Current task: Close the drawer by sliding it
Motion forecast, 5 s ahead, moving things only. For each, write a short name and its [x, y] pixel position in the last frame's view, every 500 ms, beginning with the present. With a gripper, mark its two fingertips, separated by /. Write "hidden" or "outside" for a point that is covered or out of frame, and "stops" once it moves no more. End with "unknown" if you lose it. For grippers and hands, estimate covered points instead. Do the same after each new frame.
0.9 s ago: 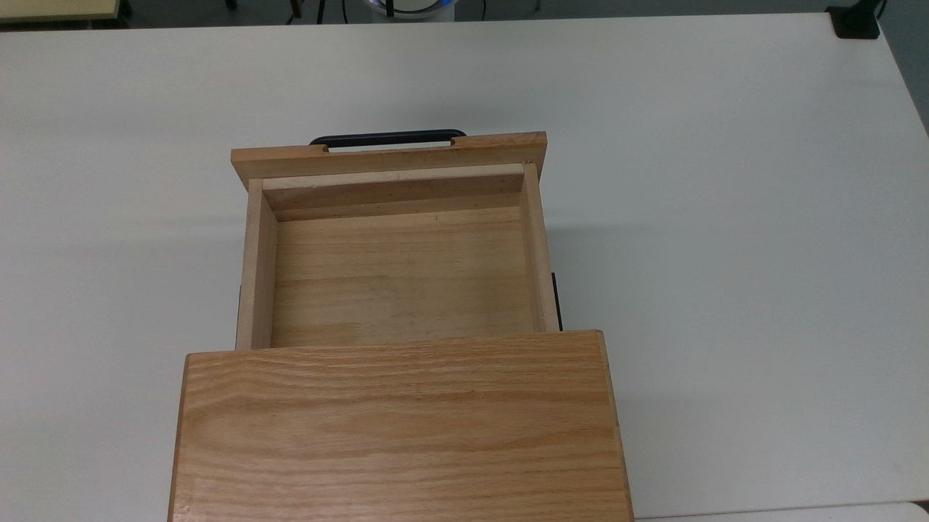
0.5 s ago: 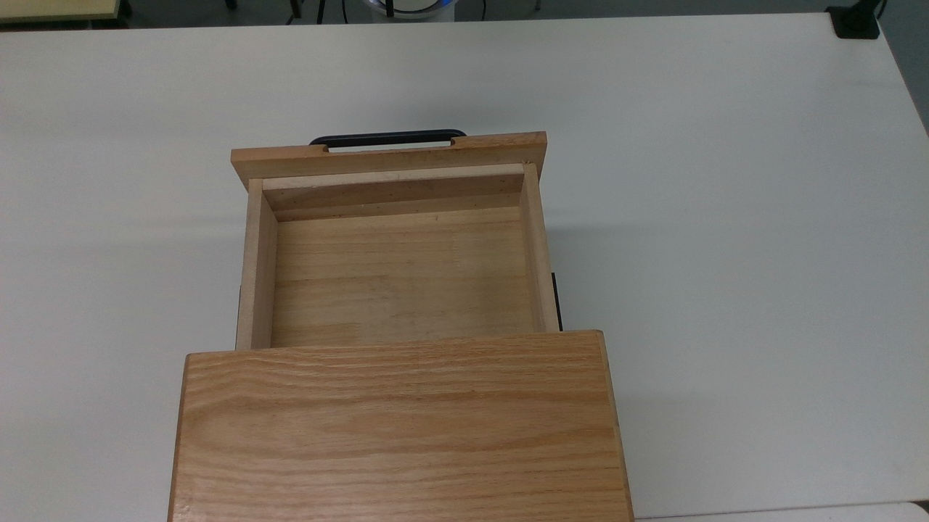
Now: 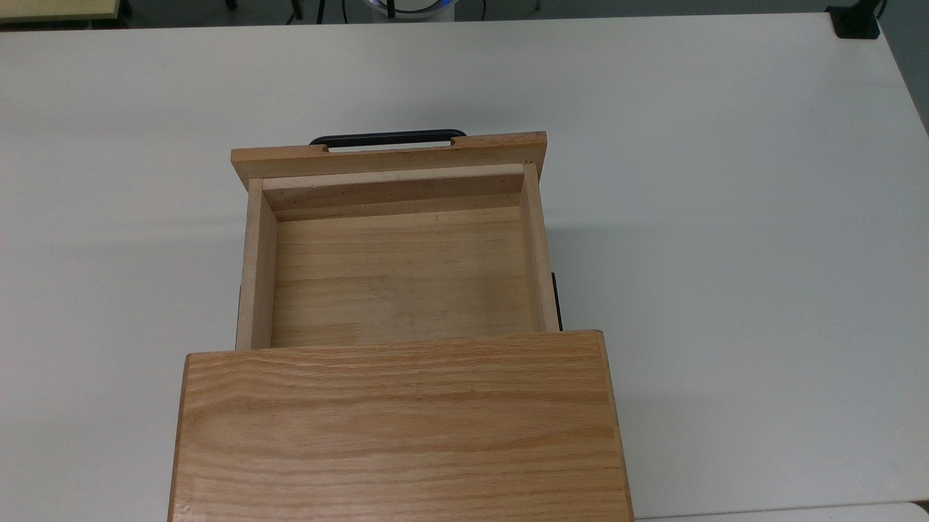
wooden drawer with black handle: [395, 249] [395, 249] [395, 251] [395, 266] [397, 326] [398, 394] [399, 439] [399, 449] stops
gripper: [305, 18]/[388, 16] [335, 43]/[386, 40] [401, 112]/[414, 112] [404, 152]/[416, 153] [401, 206]/[413, 208] [393, 279]/[406, 282] [399, 322]/[410, 325] [399, 302]/[412, 305] [415, 140]/[428, 144] [402, 34]/[436, 44] [337, 30]/[417, 43]

